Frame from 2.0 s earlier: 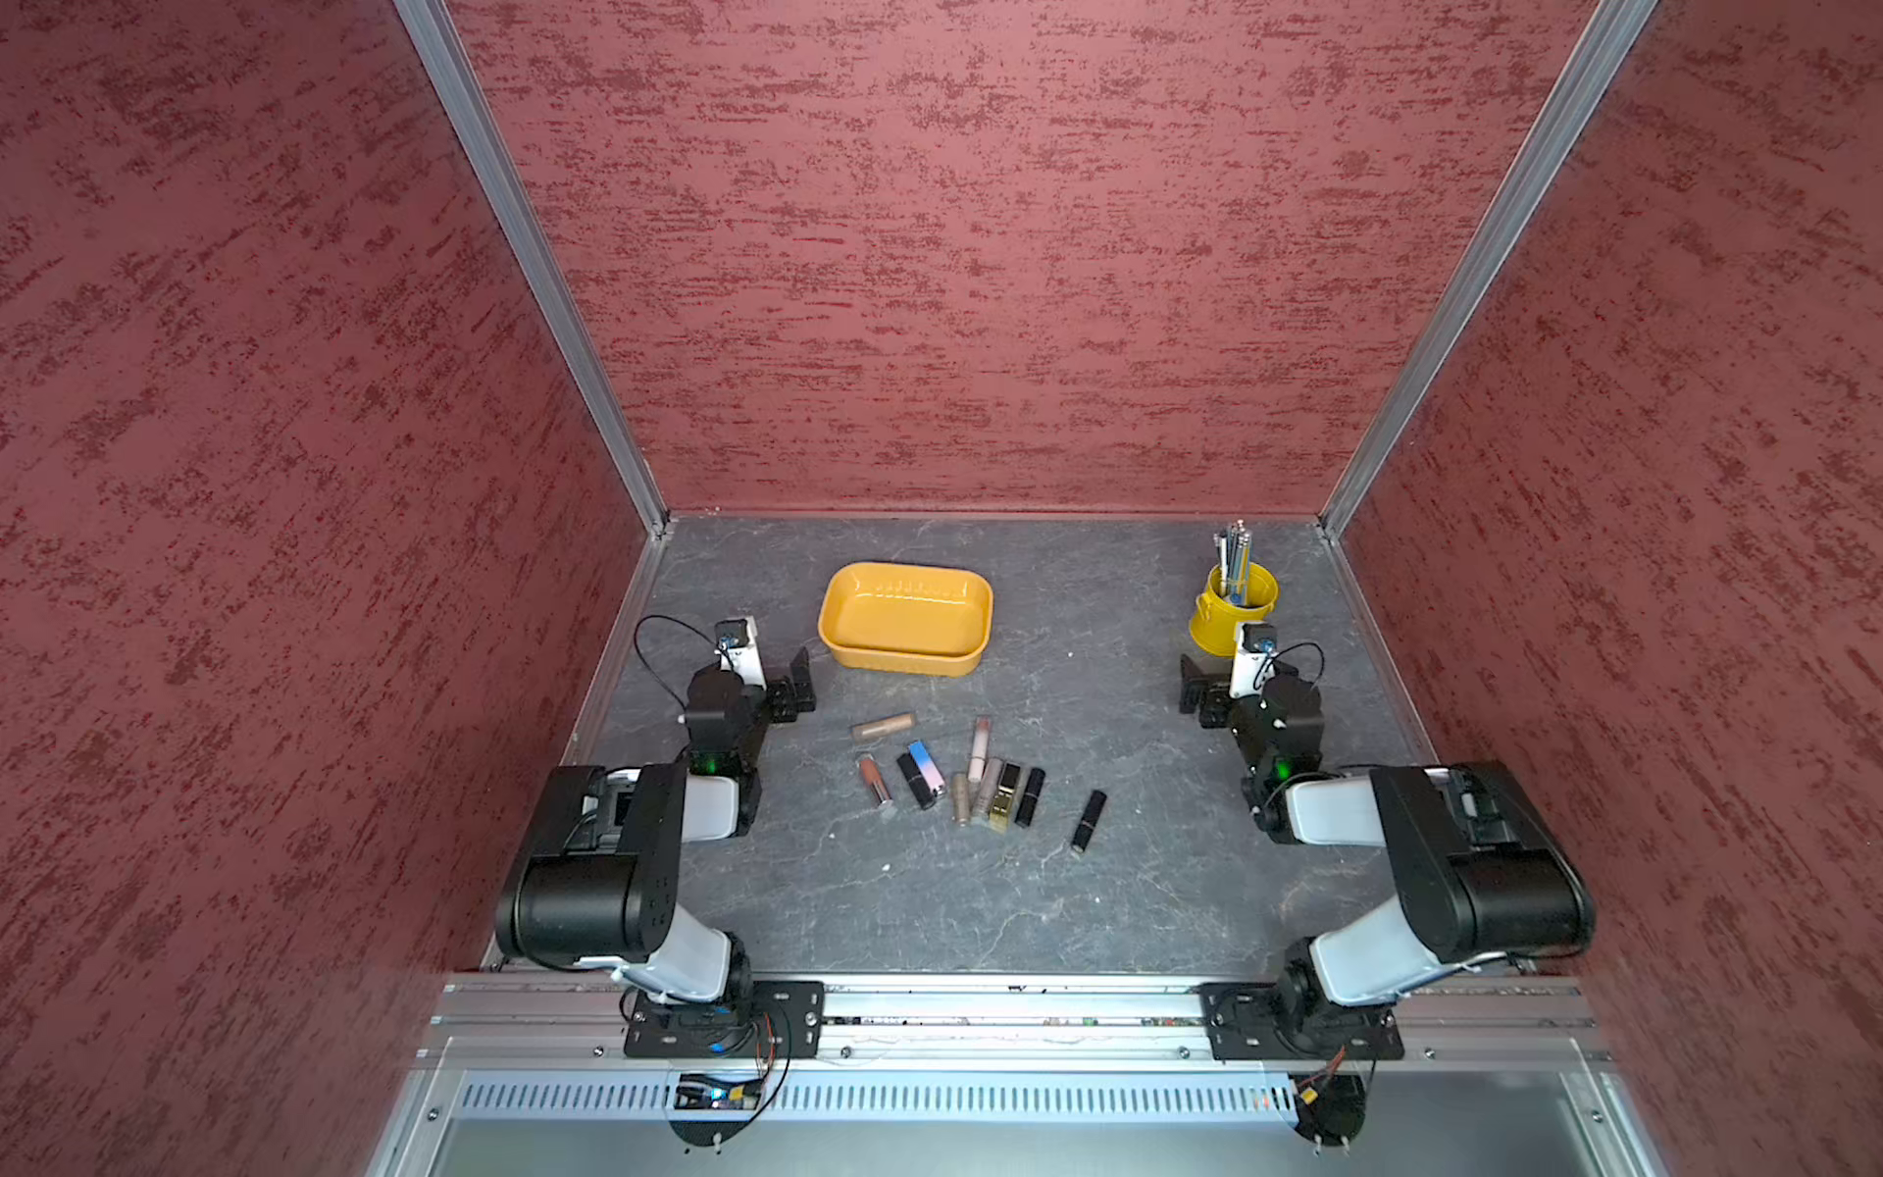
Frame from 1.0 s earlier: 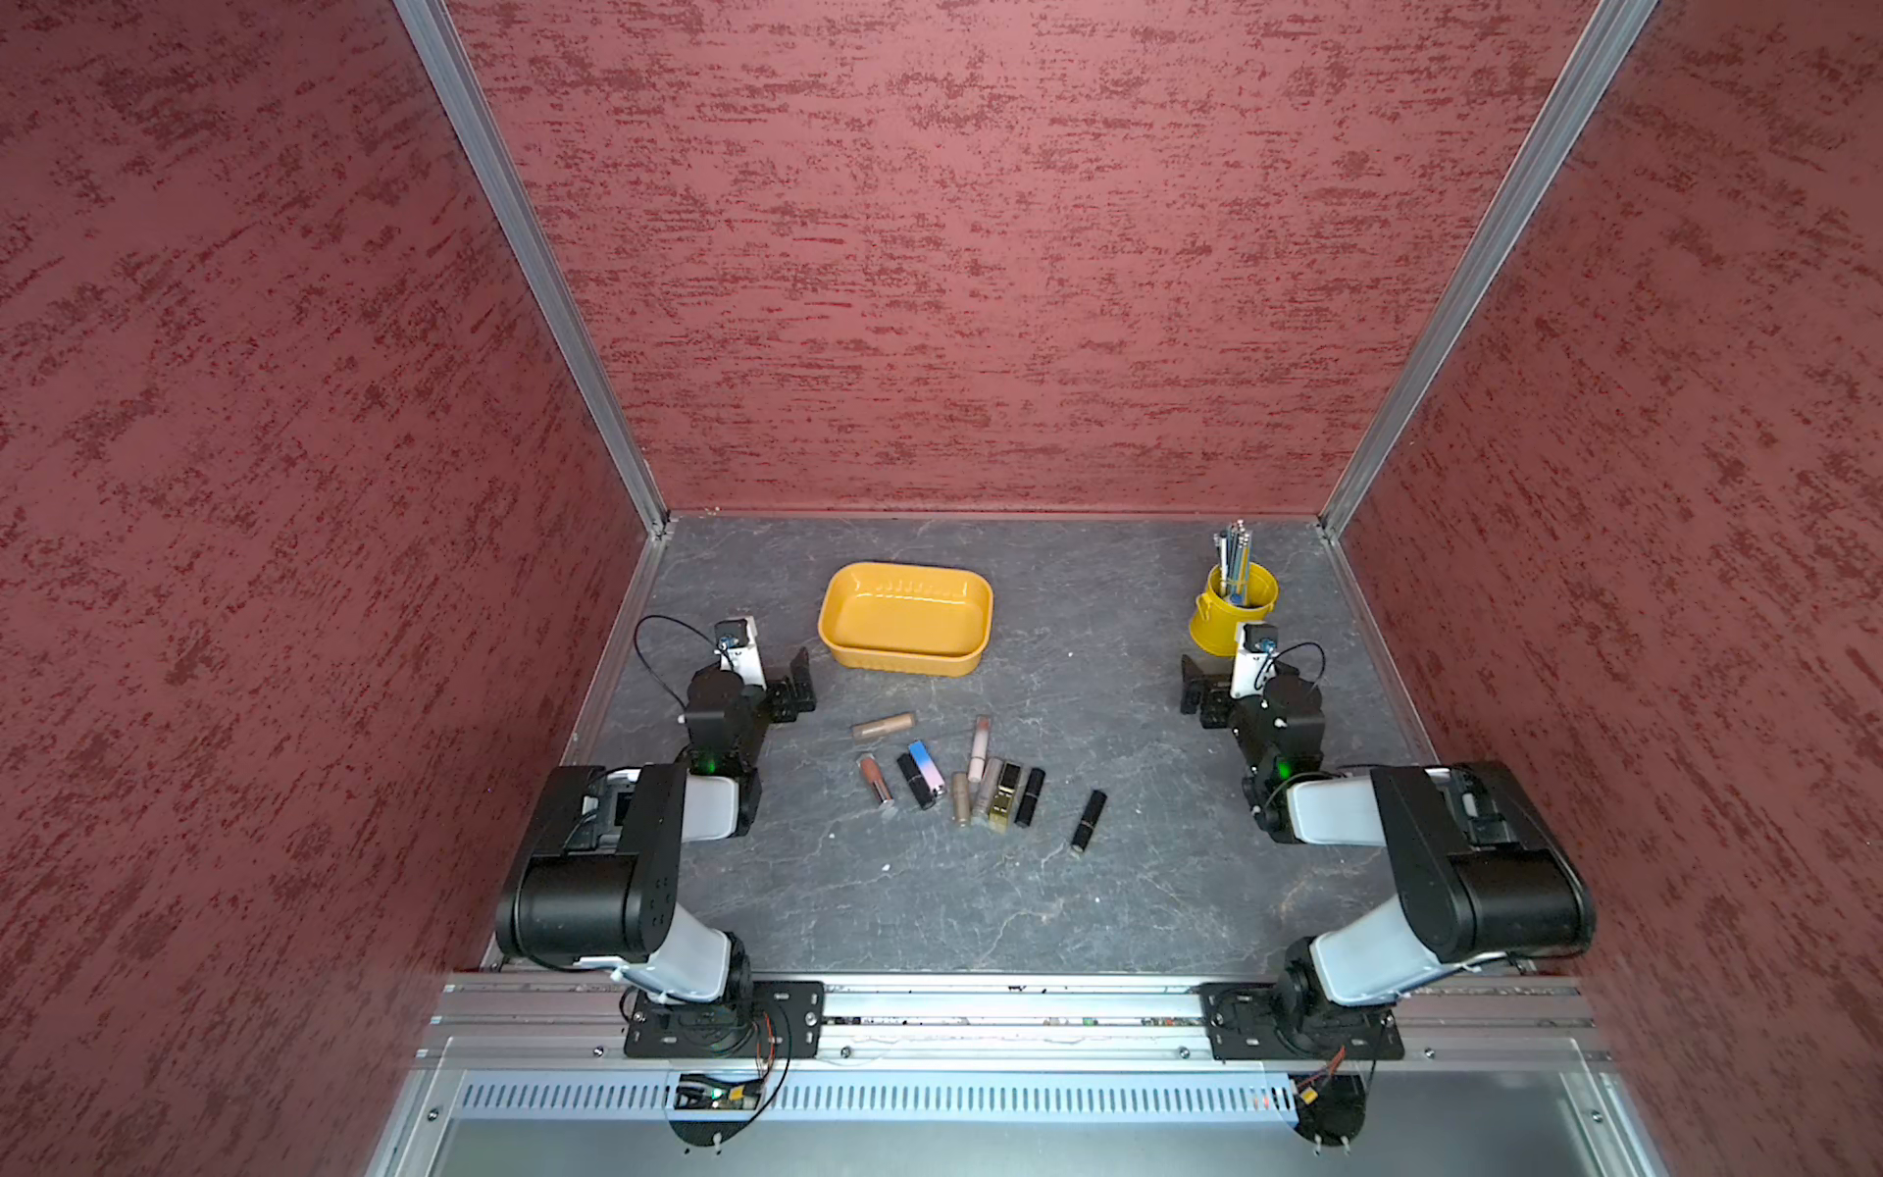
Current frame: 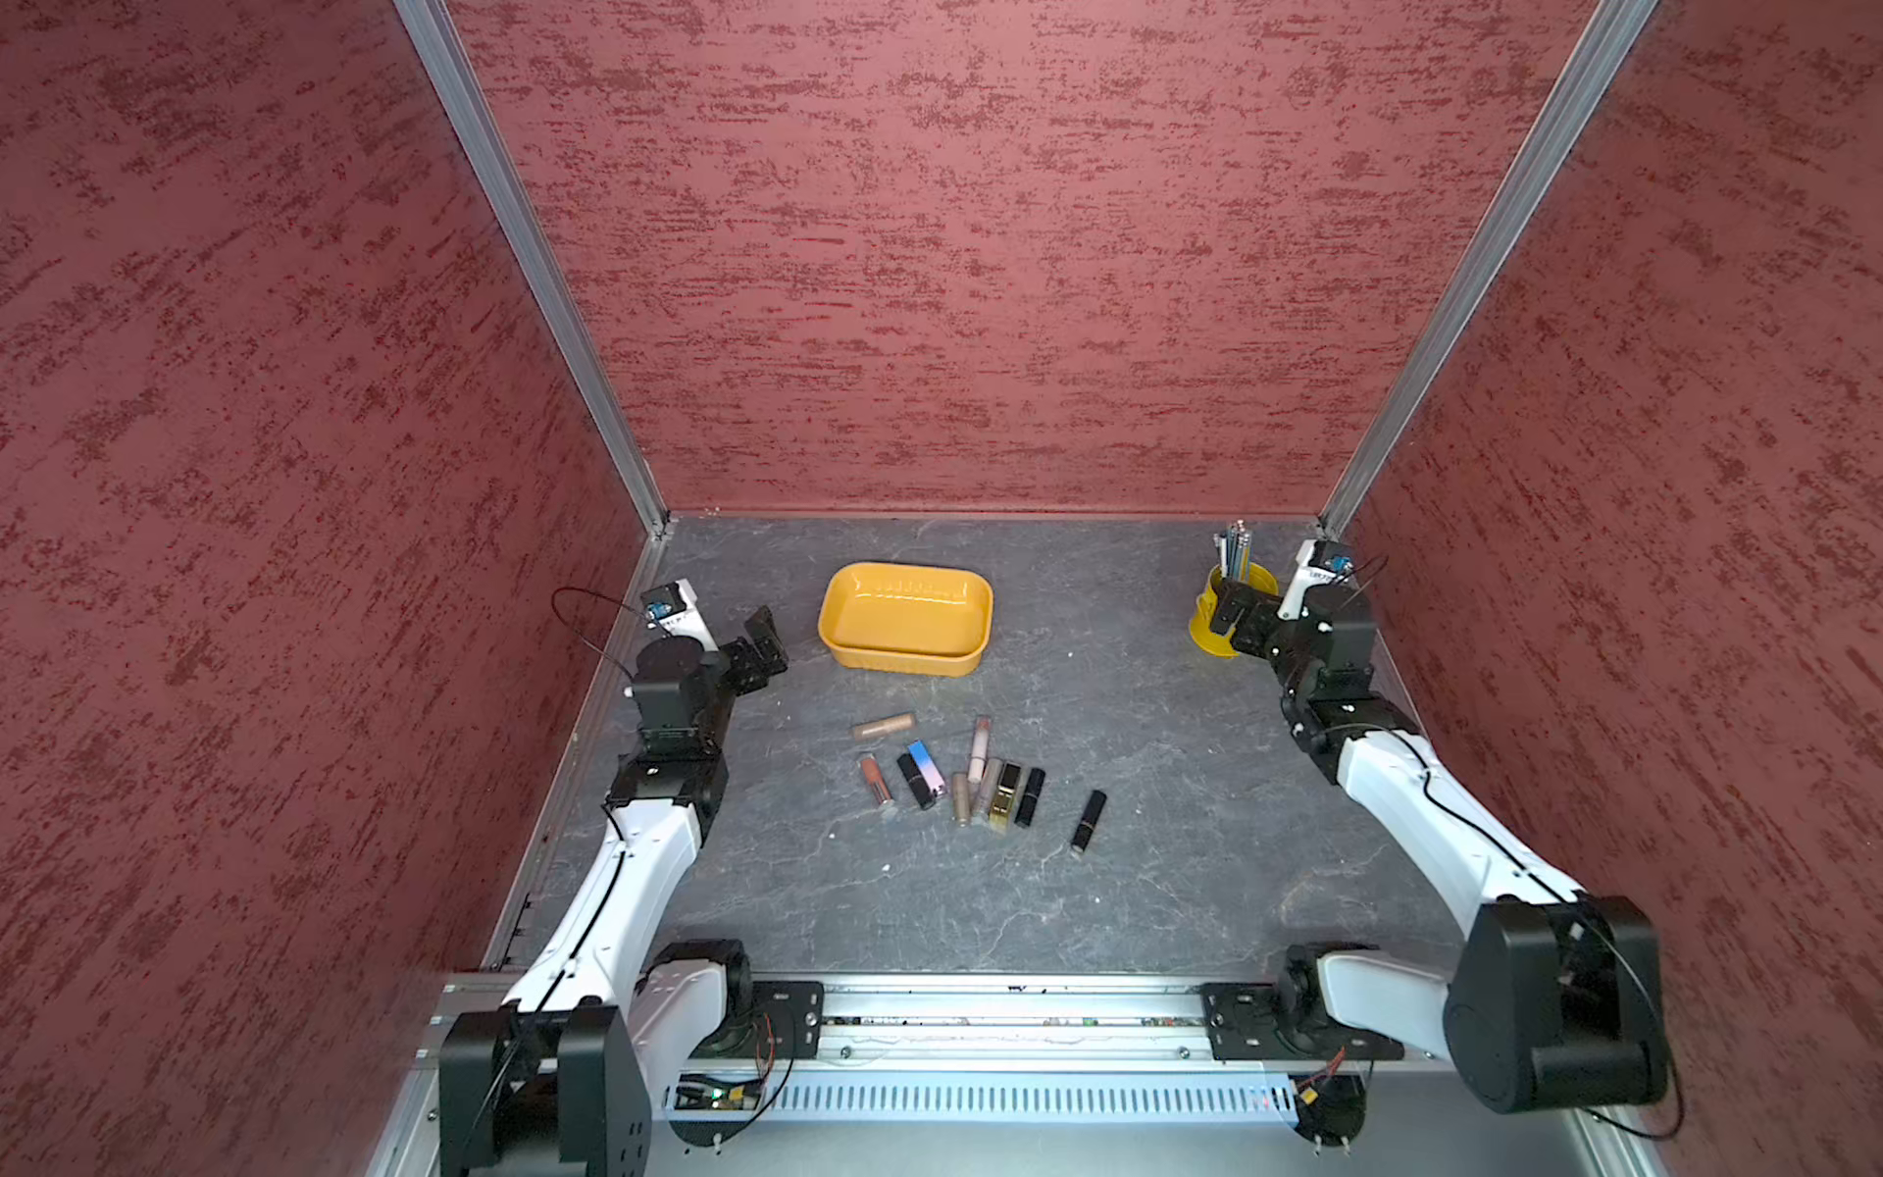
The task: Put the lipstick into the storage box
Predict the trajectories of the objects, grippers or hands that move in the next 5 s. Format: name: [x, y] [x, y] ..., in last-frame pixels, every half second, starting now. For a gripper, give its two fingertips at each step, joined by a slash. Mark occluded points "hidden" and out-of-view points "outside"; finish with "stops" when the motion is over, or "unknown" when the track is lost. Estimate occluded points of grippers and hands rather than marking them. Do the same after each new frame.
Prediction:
yellow storage box: [906, 615] [906, 615] [906, 615] [912, 620] [925, 634] [938, 647] [970, 660] [989, 668] [993, 669] [1003, 671] [1008, 674]
robot's left gripper: [695, 635]/[766, 611] [764, 620]/[823, 592] [793, 628]/[849, 602] [809, 629]/[865, 607] [810, 638]/[869, 620] [818, 644]/[879, 630] [836, 664]/[899, 654] [851, 666]/[916, 662] [887, 650]/[950, 648] [919, 682]/[982, 683] [908, 683]/[971, 680]
robot's right gripper: [1222, 583]/[1291, 604] [1073, 593]/[1131, 609] [957, 638]/[1017, 644] [958, 640]/[1022, 640] [971, 642]/[1035, 638] [1008, 679]/[1072, 669] [1051, 687]/[1117, 680] [1052, 684]/[1116, 685] [1024, 666]/[1085, 672] [1029, 673]/[1089, 681] [1038, 671]/[1100, 678]

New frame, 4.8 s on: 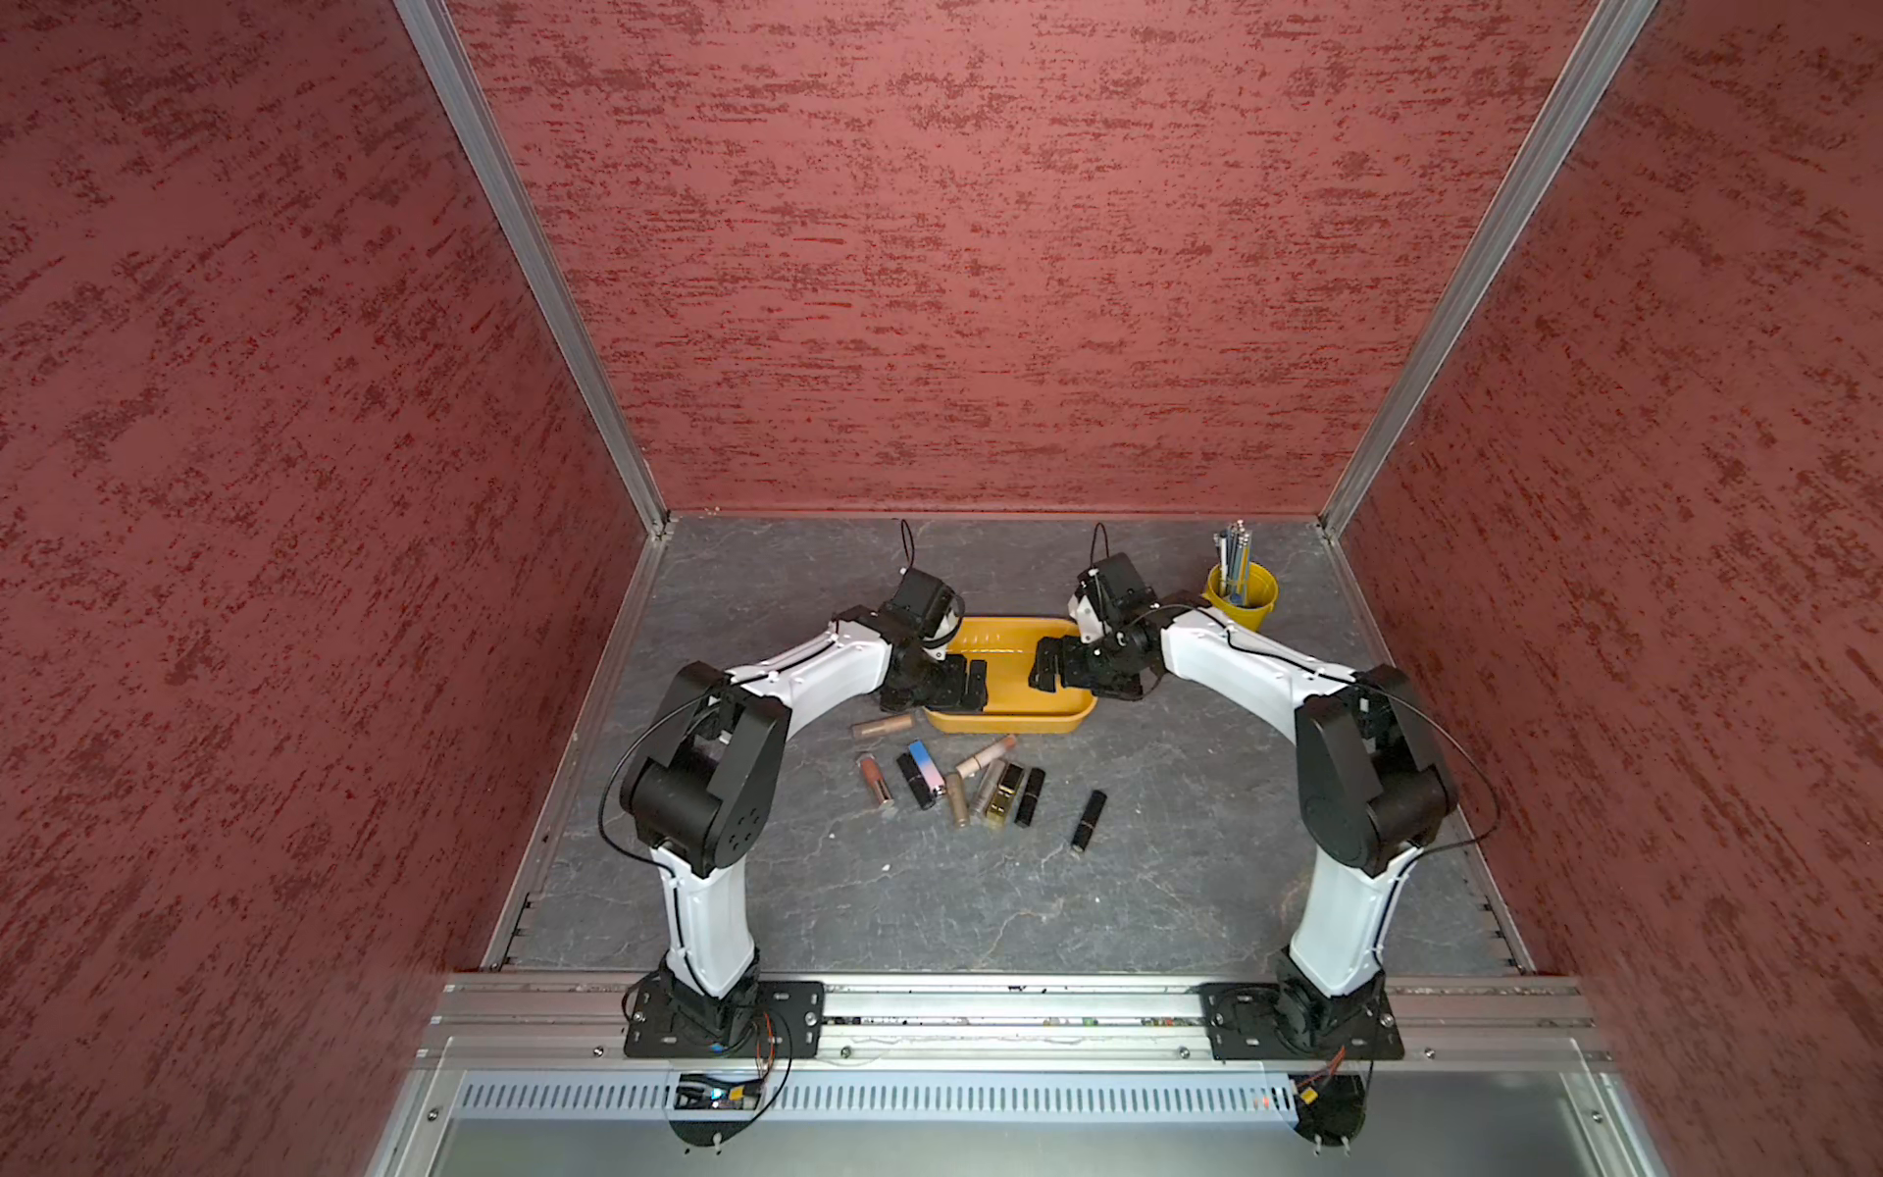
black lipstick: [1089, 818] [1089, 818] [1089, 818] [1089, 818] [1089, 818] [1089, 818] [1089, 818] hidden [1068, 783] [1040, 707] [1019, 677]
robot's left gripper: [921, 700]/[984, 700] [882, 631]/[947, 626] [902, 710]/[962, 713] [934, 757]/[991, 758] [960, 768]/[1027, 773] [937, 757]/[1007, 757] [920, 754]/[990, 750] [909, 757]/[979, 752] [909, 754]/[973, 745] [964, 695]/[1002, 686] [993, 674]/[1021, 673]
robot's right gripper: [1033, 681]/[1094, 688] [1059, 636]/[1123, 644] [1100, 722]/[1171, 737] [1099, 774]/[1174, 787] [1087, 823]/[1149, 830] [1065, 825]/[1110, 834] [1072, 836]/[1107, 842] [1081, 841]/[1097, 843] [1067, 813]/[1082, 814] [1033, 723]/[1044, 725] [1010, 702]/[1015, 703]

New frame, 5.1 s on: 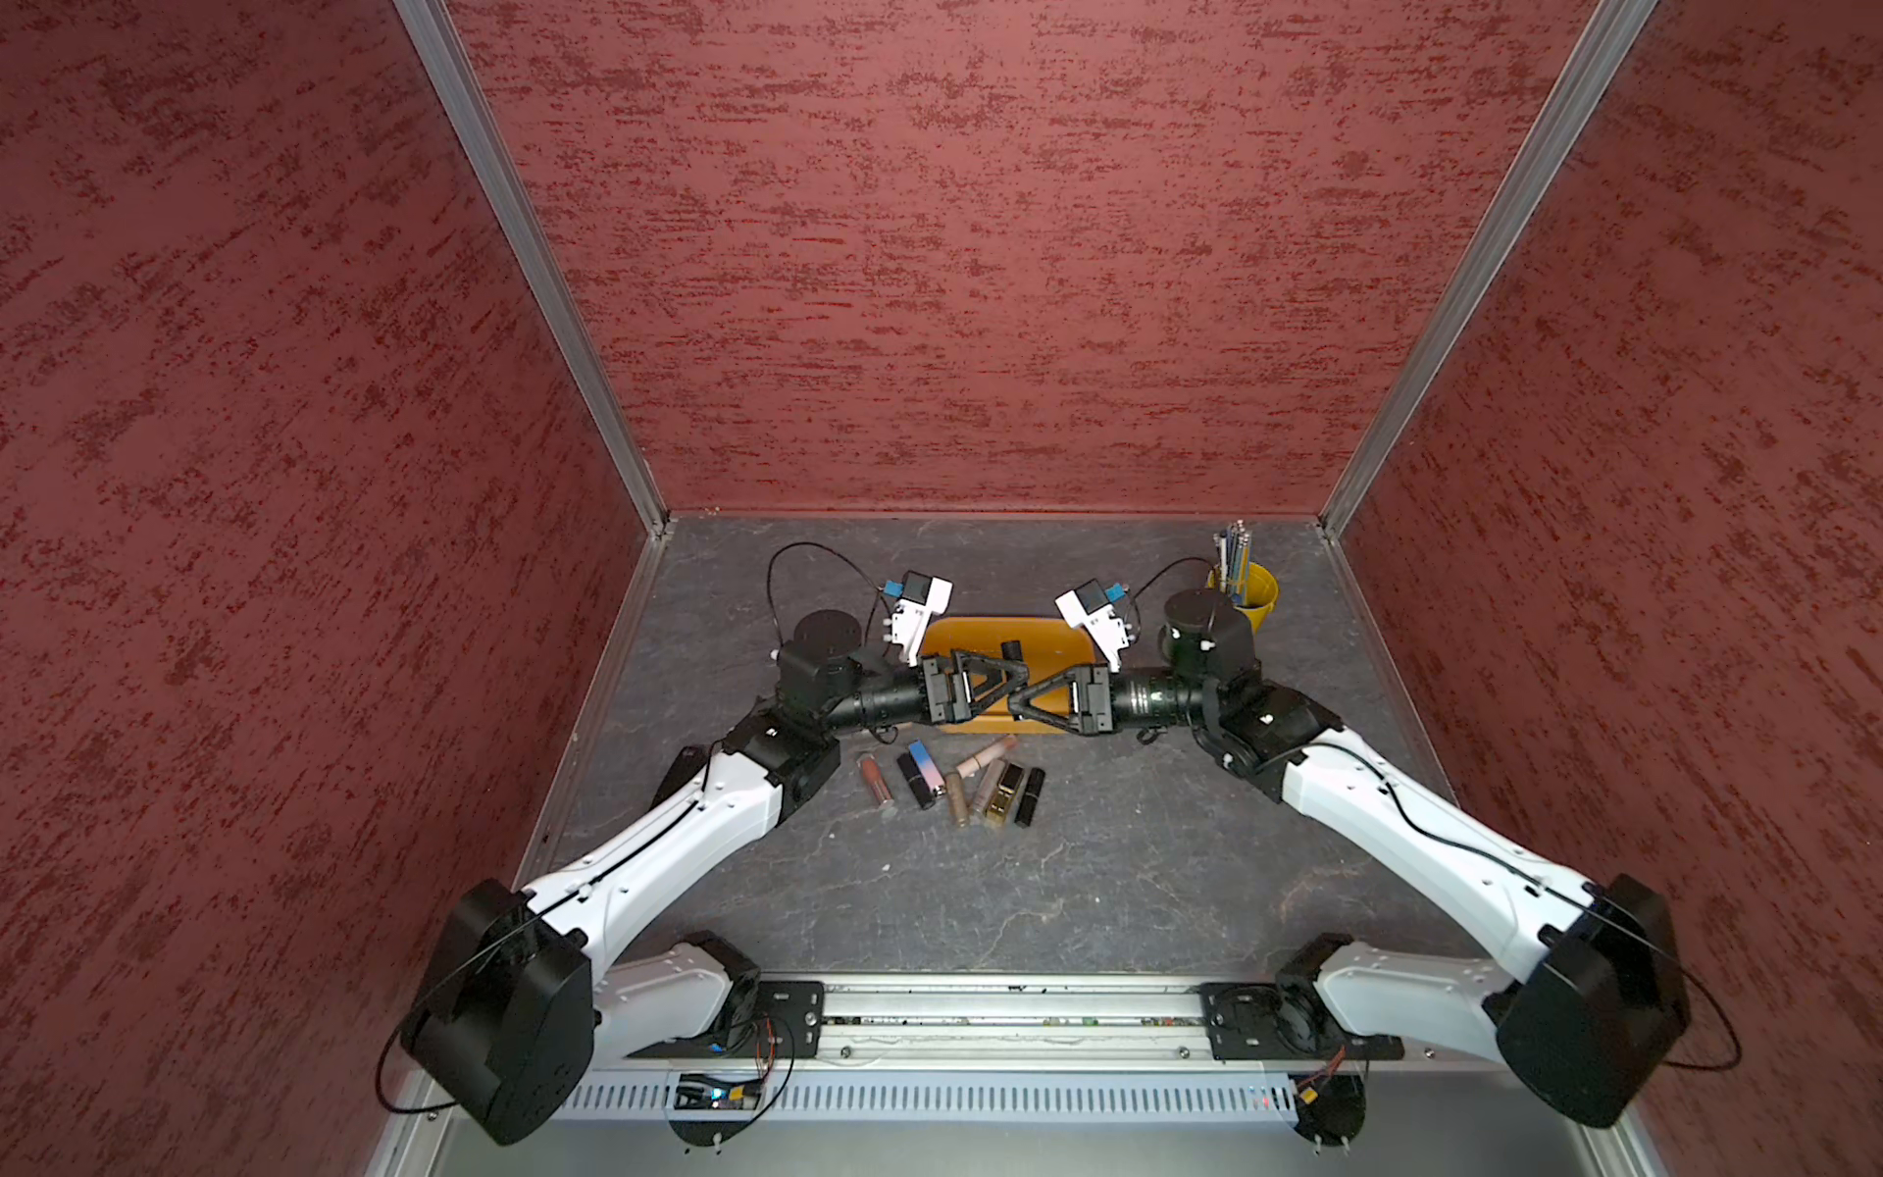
black lipstick: [1015, 674] [1017, 679] [1019, 684] [1021, 689] [989, 659] [968, 654] [958, 661] [952, 672] stops
robot's left gripper: [1000, 674]/[1025, 673] [1012, 667]/[1026, 666] [1019, 667]/[1025, 666] [1021, 670]/[1026, 669] [988, 636]/[998, 635] [961, 638]/[974, 635] [954, 639]/[967, 638] [946, 659]/[959, 658] [944, 658]/[961, 657] [942, 662]/[964, 662] [962, 644]/[993, 644]
robot's right gripper: [1010, 703]/[1014, 703] [1010, 707]/[1014, 708] [1012, 714]/[1015, 714] [1011, 716]/[1018, 716] [1025, 705]/[1054, 705] [1069, 731]/[1122, 734] [1077, 748]/[1132, 749] [1076, 754]/[1131, 756] stops

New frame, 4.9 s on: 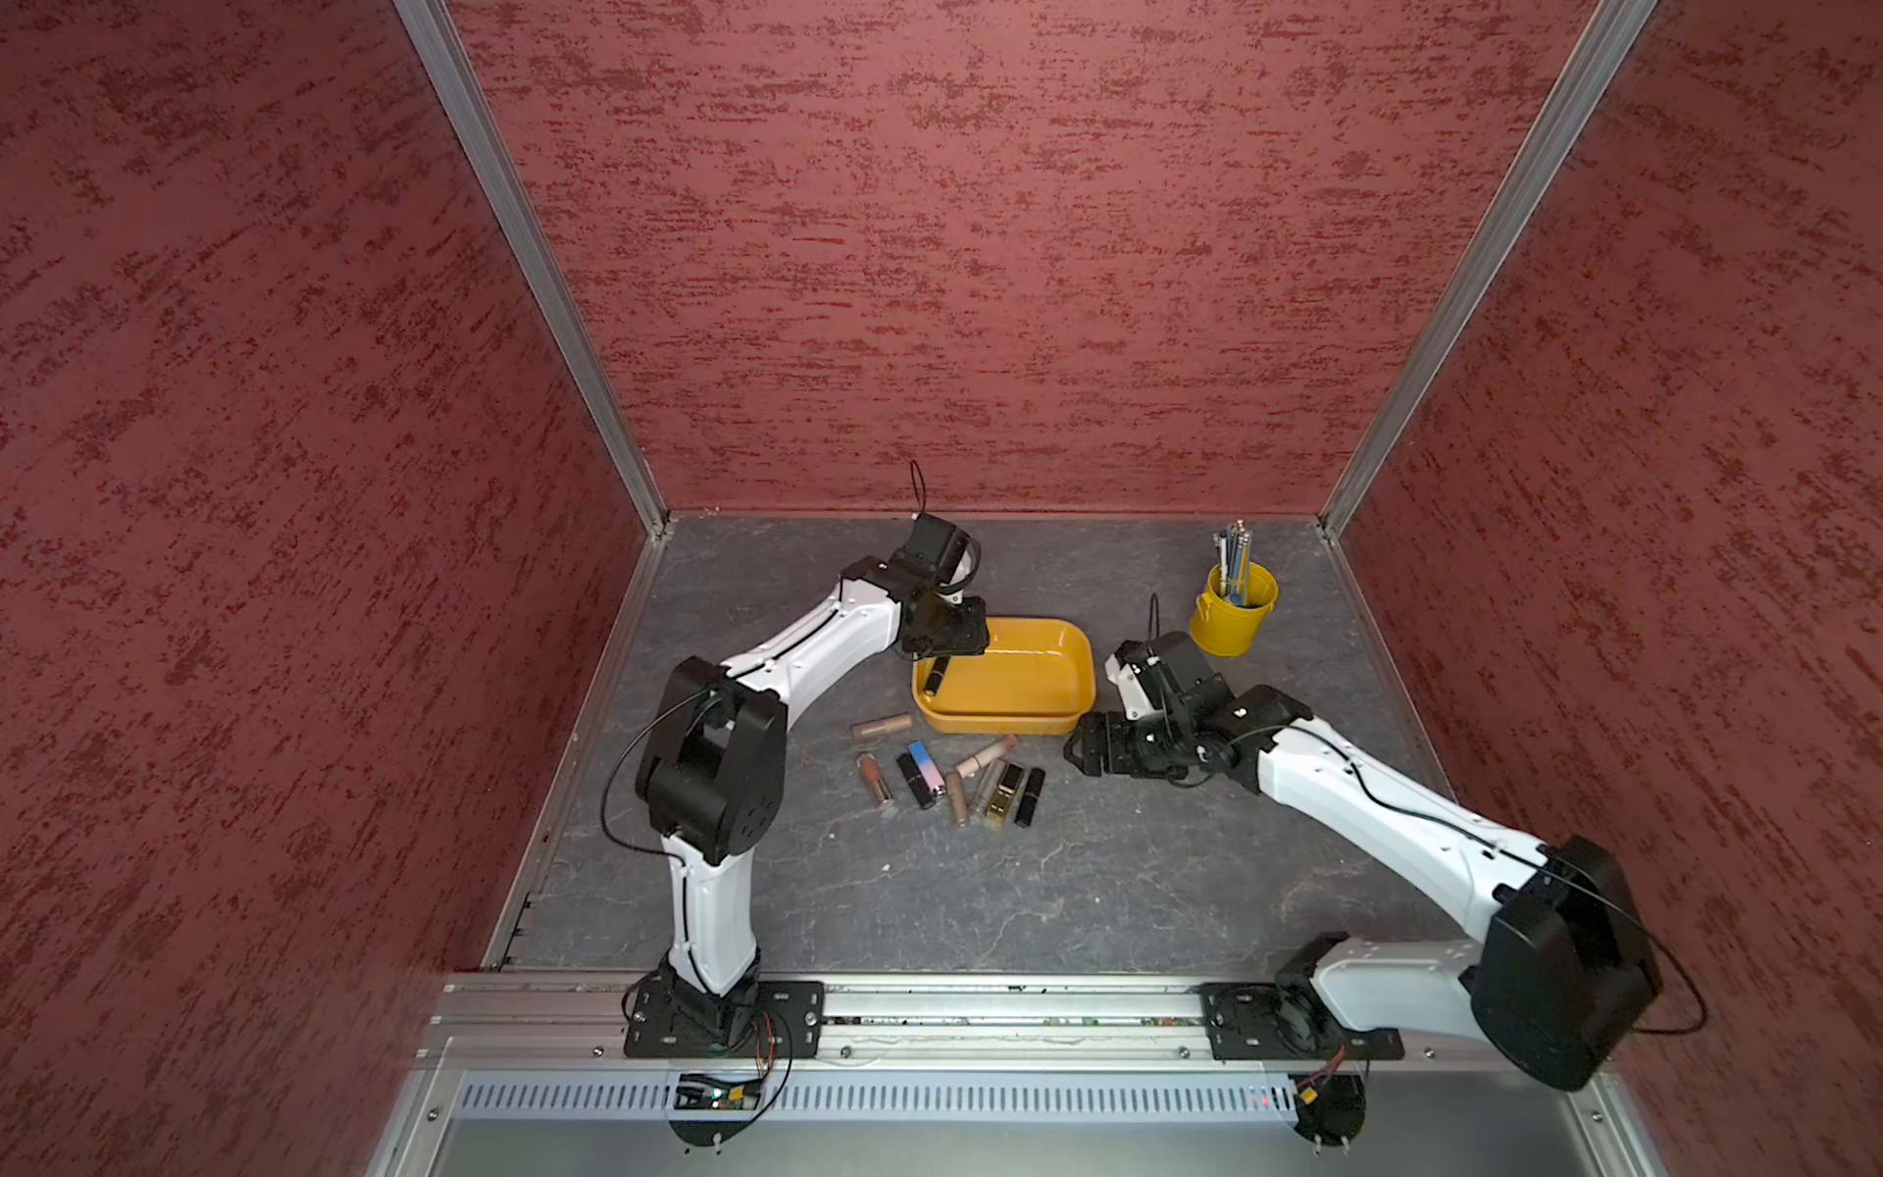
black lipstick: [1030, 794] [1030, 794] [1030, 794] [1030, 794] [1030, 794] [1030, 794] hidden [1048, 753] [1042, 723] [1032, 721] [1022, 718]
robot's left gripper: [959, 642]/[988, 641] [940, 705]/[972, 701] [957, 761]/[989, 755] [950, 757]/[984, 751] [944, 751]/[979, 744] [941, 747]/[975, 740] [937, 749]/[973, 742] [938, 744]/[973, 736] [992, 708]/[1014, 697] [1025, 680]/[1038, 674] [1026, 689]/[1037, 684]
robot's right gripper: [1066, 753]/[1121, 757] [1049, 765]/[1103, 767] [1015, 789]/[1068, 787] [1022, 796]/[1062, 793] [1014, 805]/[1052, 801] [1020, 810]/[1053, 806] [1030, 811]/[1047, 808] [1038, 797]/[1053, 795] [1031, 734]/[1042, 733] [1006, 725]/[1014, 724] [1011, 721]/[1018, 720]

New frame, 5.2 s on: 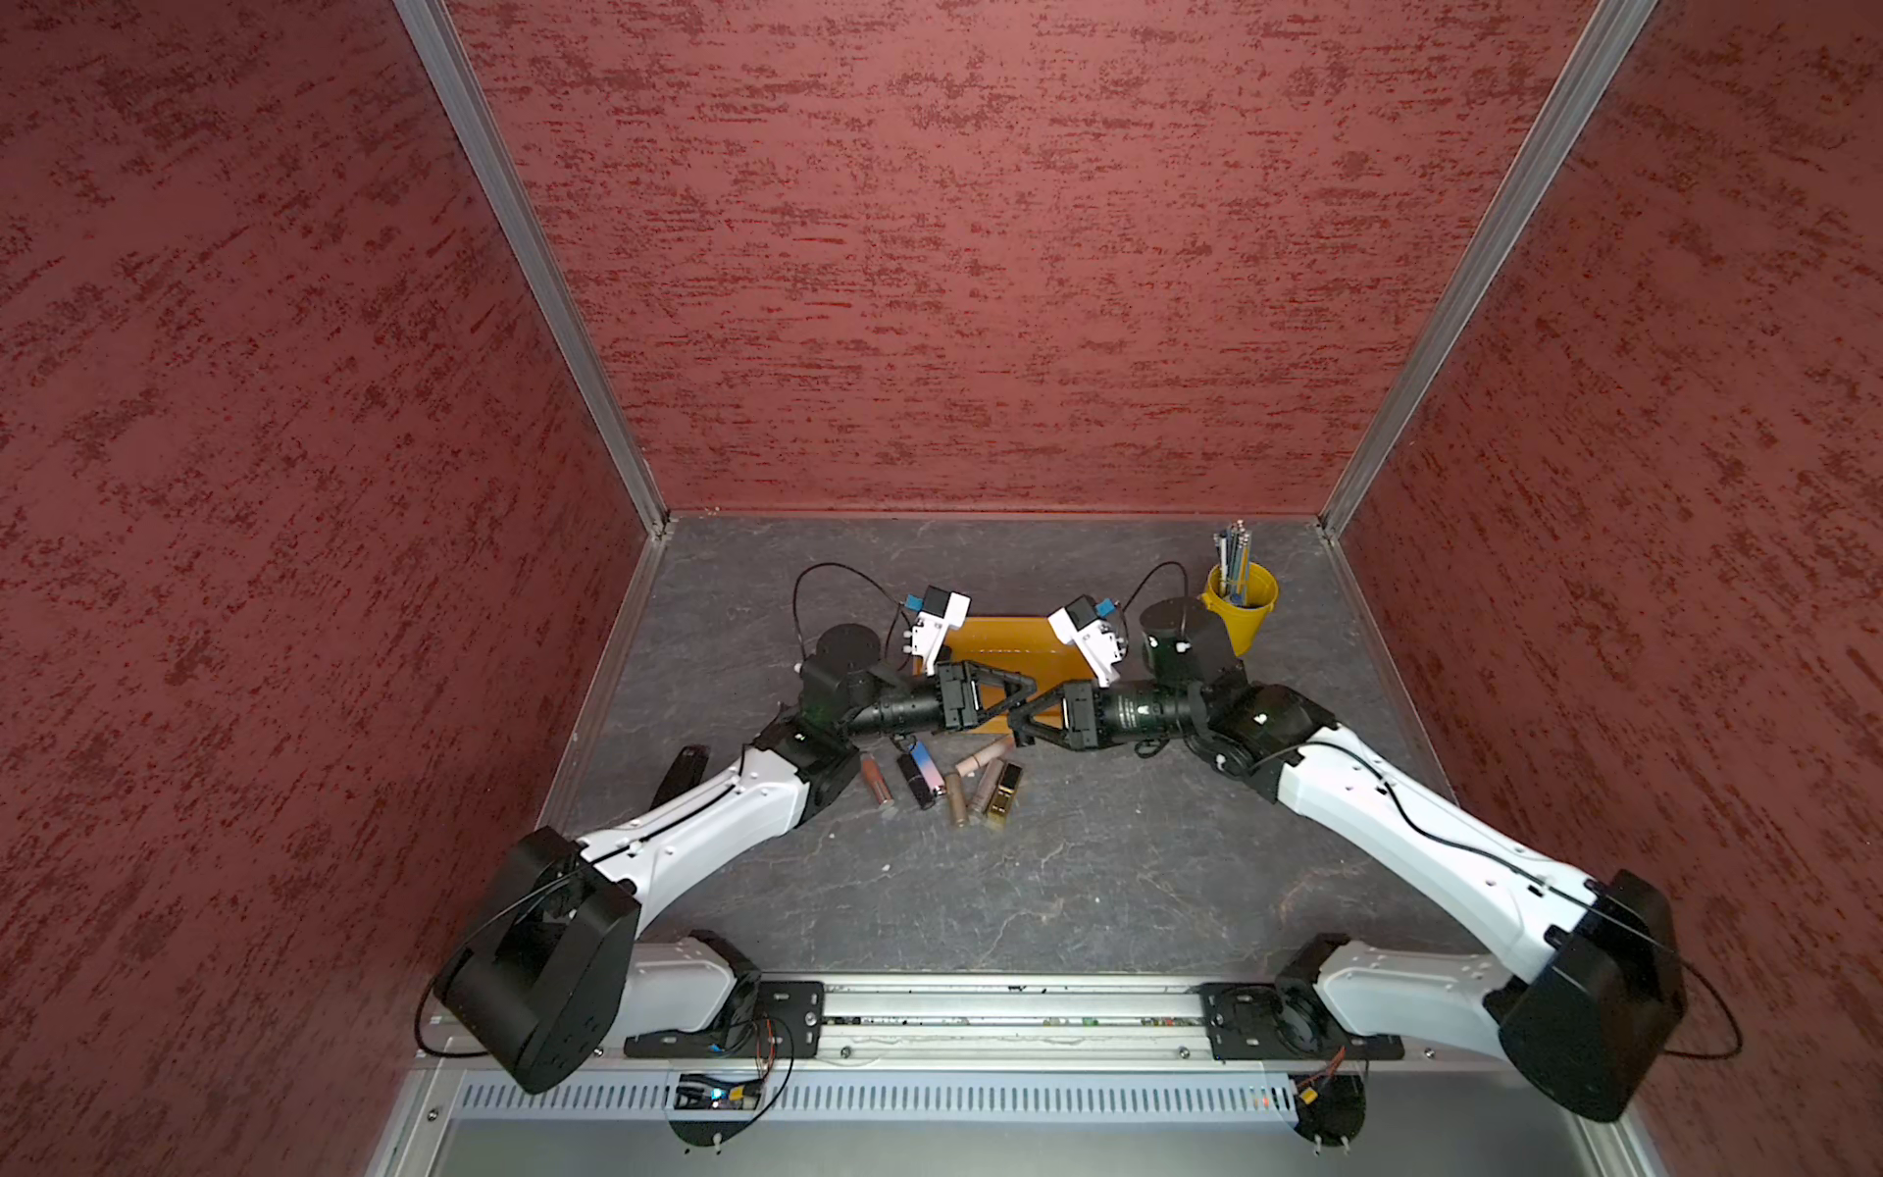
black lipstick: [1021, 718] [1021, 718] [1012, 706] [990, 662] [976, 658] [962, 669] stops
robot's left gripper: [1026, 690]/[1034, 687] [1026, 691]/[1031, 689] [1014, 682]/[1022, 679] [991, 634]/[1005, 632] [976, 641]/[990, 642] [958, 652]/[972, 655] [959, 655]/[973, 657] [955, 657]/[974, 661] [956, 644]/[979, 648] [933, 662]/[965, 657] [909, 719]/[939, 713]
robot's right gripper: [1011, 720]/[1018, 720] [1011, 722]/[1018, 722] [1024, 708]/[1052, 708] [1057, 702]/[1095, 704] [1076, 734]/[1128, 730] [1059, 750]/[1110, 745] [1054, 753]/[1104, 749] [1053, 752]/[1103, 748] [1048, 755]/[1099, 752] [1005, 789]/[1066, 778] [985, 793]/[1045, 779]

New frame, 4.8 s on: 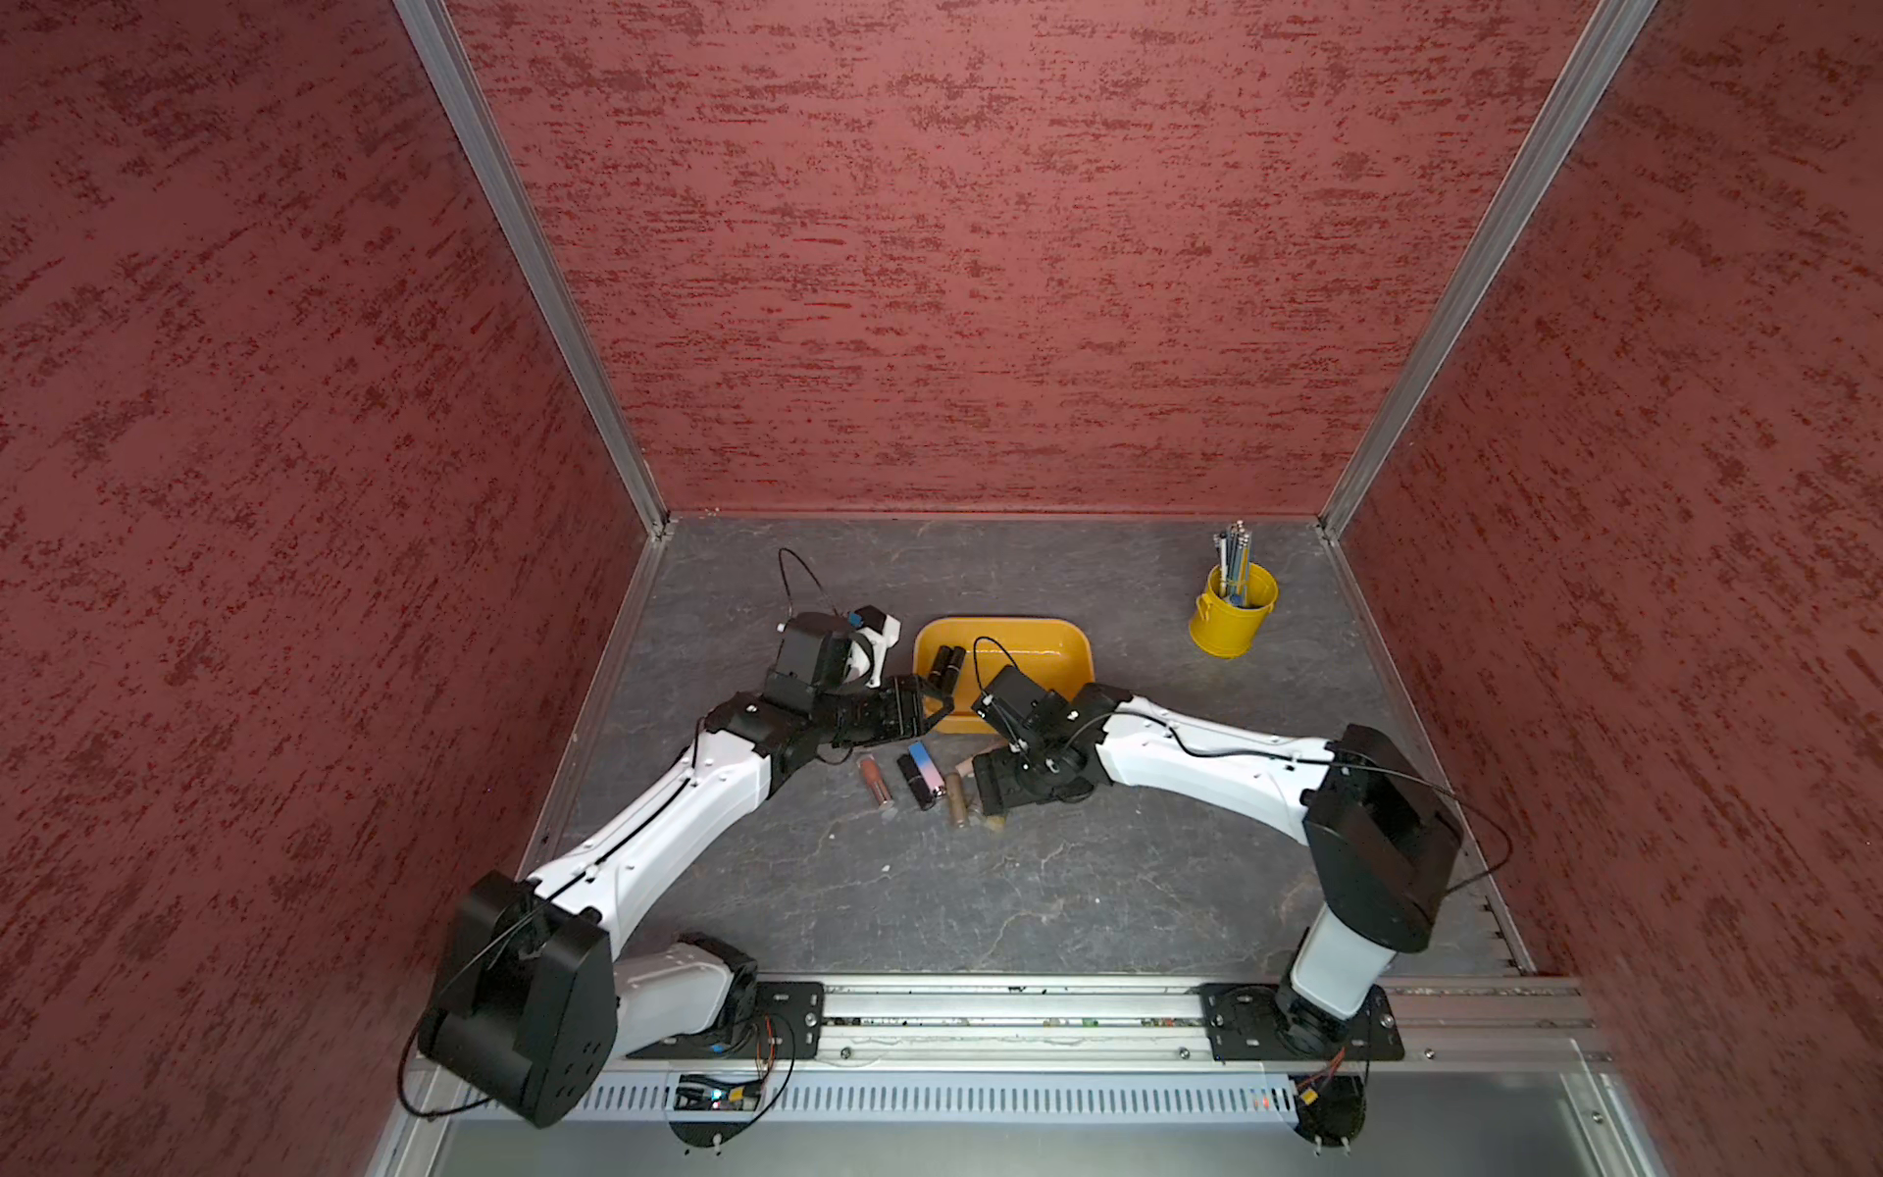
gold and black lipstick: [1003, 794] [1003, 794] [1003, 794] [1009, 797] [1006, 797] hidden hidden [1011, 660] [1014, 673] stops
robot's left gripper: [920, 711]/[951, 704] [908, 716]/[938, 709] [903, 714]/[933, 706] [900, 716]/[930, 707] [900, 717]/[931, 707] [907, 715]/[937, 703] [951, 675]/[968, 661] [1001, 665]/[1015, 666] [1013, 654]/[1022, 655] stops
robot's right gripper: [986, 795]/[1048, 782] [993, 795]/[1046, 782] [990, 795]/[1040, 782] [1003, 806]/[1043, 796] [1009, 807]/[1030, 802] [1021, 818]/[1036, 815] [1020, 728]/[1030, 729] [1007, 685]/[1010, 686] stops

